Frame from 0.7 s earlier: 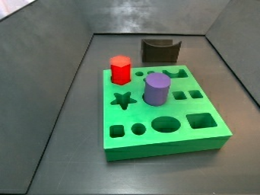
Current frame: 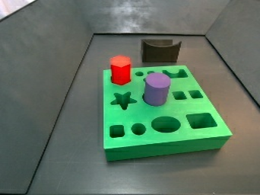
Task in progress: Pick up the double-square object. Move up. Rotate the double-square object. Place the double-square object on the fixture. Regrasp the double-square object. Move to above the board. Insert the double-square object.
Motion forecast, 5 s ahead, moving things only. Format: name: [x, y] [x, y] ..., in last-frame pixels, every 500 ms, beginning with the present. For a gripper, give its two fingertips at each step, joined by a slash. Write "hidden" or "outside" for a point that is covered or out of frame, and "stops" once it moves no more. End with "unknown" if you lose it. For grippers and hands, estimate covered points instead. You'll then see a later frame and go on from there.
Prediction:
red double-square object: hidden hidden hidden hidden hidden hidden [169, 8] [180, 24] [186, 39] [191, 51] [197, 58]
gripper: outside outside outside outside outside outside outside [195, 21]/[169, 19] [198, 47]/[176, 42] [190, 64]/[174, 55] [197, 62]/[186, 53]

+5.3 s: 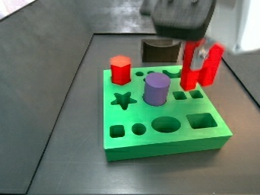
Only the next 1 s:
red double-square object: [200, 63] [197, 72] [188, 78]
gripper: [197, 69]/[187, 60] [191, 80]/[184, 70] [180, 86]/[174, 75]

